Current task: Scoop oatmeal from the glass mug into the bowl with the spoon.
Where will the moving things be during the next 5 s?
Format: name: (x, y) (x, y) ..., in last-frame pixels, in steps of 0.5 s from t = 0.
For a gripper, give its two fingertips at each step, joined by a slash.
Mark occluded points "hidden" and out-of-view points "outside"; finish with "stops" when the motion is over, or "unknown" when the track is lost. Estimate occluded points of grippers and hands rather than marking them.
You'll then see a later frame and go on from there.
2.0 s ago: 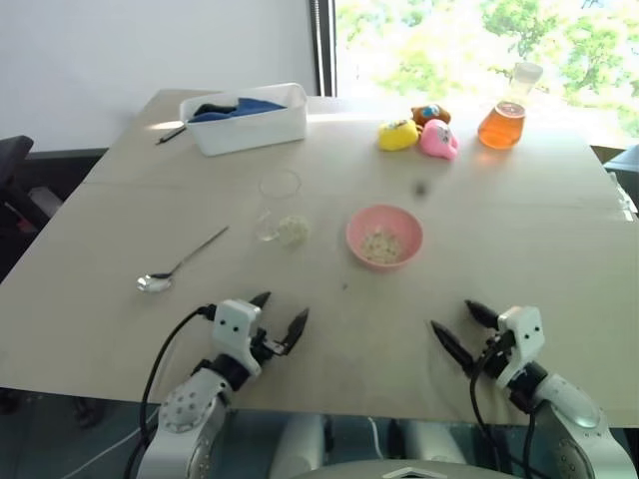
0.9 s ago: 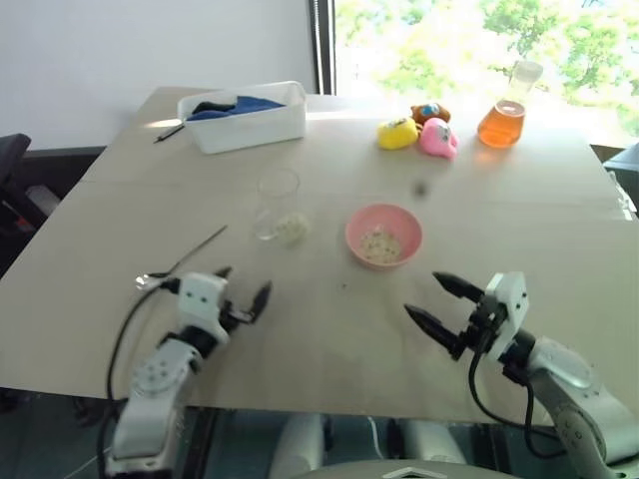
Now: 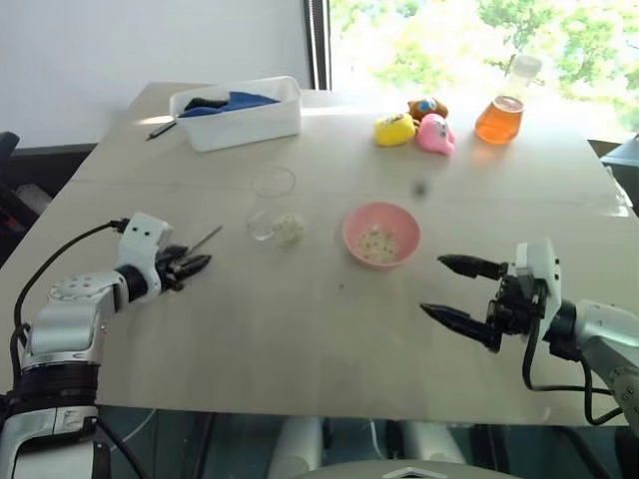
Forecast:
metal spoon: (178, 265) (166, 271) (222, 283) (242, 287) (303, 284) (330, 272) (336, 273) stops
glass mug: (279, 208) (266, 213) (280, 208) (284, 210) (283, 210) (283, 210) (283, 210) (283, 210) (283, 210) (283, 210) (275, 209)
left gripper: (189, 247)/(212, 255) (176, 257)/(181, 259) (227, 274)/(231, 278) (251, 278)/(255, 282) (311, 274)/(314, 279) (336, 265)/(339, 269) (336, 261)/(343, 270) (303, 239)/(330, 261) (263, 219)/(304, 242) (250, 216)/(290, 235) (213, 206)/(256, 221)
right gripper: (419, 304)/(437, 257) (419, 297)/(438, 252) (400, 296)/(421, 254) (362, 300)/(384, 263) (350, 279)/(376, 255) (339, 255)/(368, 242) (342, 236)/(362, 229) (350, 233)/(361, 229) (354, 232)/(360, 229) stops

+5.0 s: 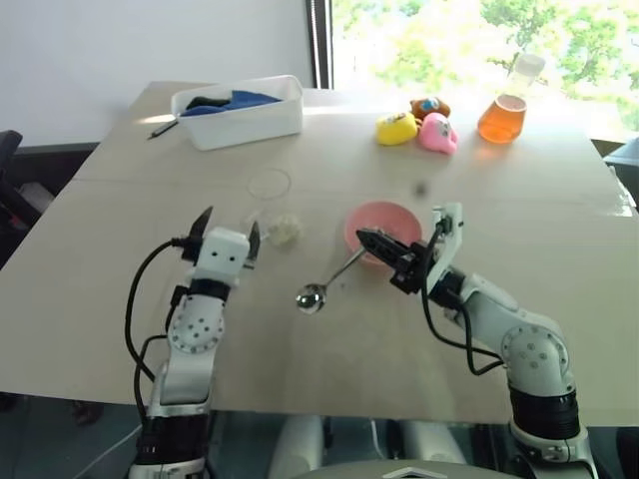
metal spoon: (336, 273) (336, 273) (336, 273) (336, 273) (340, 248) (351, 155) (341, 197) (336, 213) (336, 209) (332, 224) (336, 225)
glass mug: (275, 209) (276, 208) (277, 208) (272, 212) (277, 215) (301, 216) (326, 223) stops
left gripper: (213, 206)/(256, 221) (213, 185)/(256, 203) (219, 179)/(256, 199) (228, 187)/(247, 195) (241, 188)/(249, 192) (272, 180)/(278, 185) (305, 184)/(310, 190) (308, 184)/(313, 190) stops
right gripper: (355, 232)/(361, 229) (354, 232)/(360, 229) (354, 232)/(360, 229) (354, 232)/(360, 229) (362, 202)/(368, 199) (384, 94)/(389, 91) (346, 153)/(351, 148) (336, 171)/(341, 166) (333, 168)/(338, 163) (326, 187)/(330, 182) (341, 185)/(346, 181)

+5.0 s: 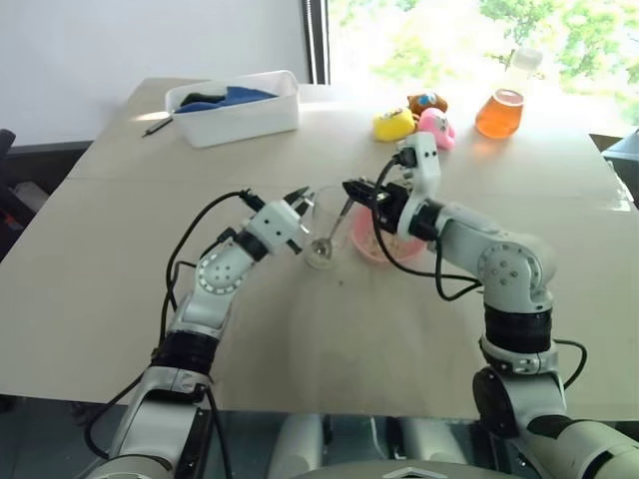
metal spoon: (336, 225) (353, 184) (366, 172) (374, 172) (374, 169) (381, 174) (401, 186) (414, 192) (404, 174) (346, 142) (336, 185)
glass mug: (326, 228) (326, 226) (329, 225) (332, 225) (332, 224) (326, 221) (311, 215) (303, 212) (304, 212) (310, 213) (319, 217)
left gripper: (310, 187)/(315, 193) (310, 186)/(315, 192) (310, 185)/(315, 191) (311, 184)/(316, 190) (310, 184)/(316, 190) (303, 182)/(309, 188) (285, 179)/(291, 185) (275, 178)/(281, 183) (276, 179)/(282, 183) (282, 180)/(288, 184) (293, 183)/(299, 187)
right gripper: (341, 185)/(346, 181) (366, 130)/(371, 127) (389, 116)/(394, 113) (406, 122)/(411, 118) (411, 124)/(416, 120) (419, 131)/(424, 127) (435, 142)/(440, 138) (434, 145)/(439, 141) (417, 124)/(422, 120) (381, 81)/(387, 79) (350, 129)/(355, 126)

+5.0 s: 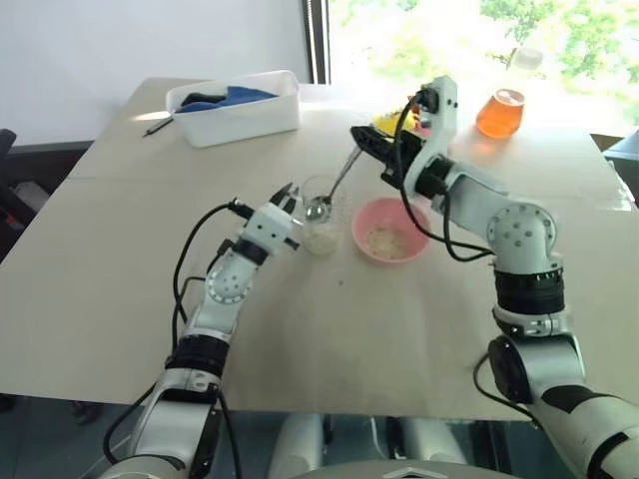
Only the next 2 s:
metal spoon: (336, 185) (328, 201) (323, 211) stops
left gripper: (293, 183)/(299, 187) (286, 184)/(298, 198) (280, 194)/(295, 211) (265, 231)/(283, 243) (255, 252)/(274, 260)
right gripper: (350, 129)/(355, 126) (374, 119)/(379, 116) (393, 132)/(400, 127) (427, 217)/(442, 205) (438, 279)/(457, 258)

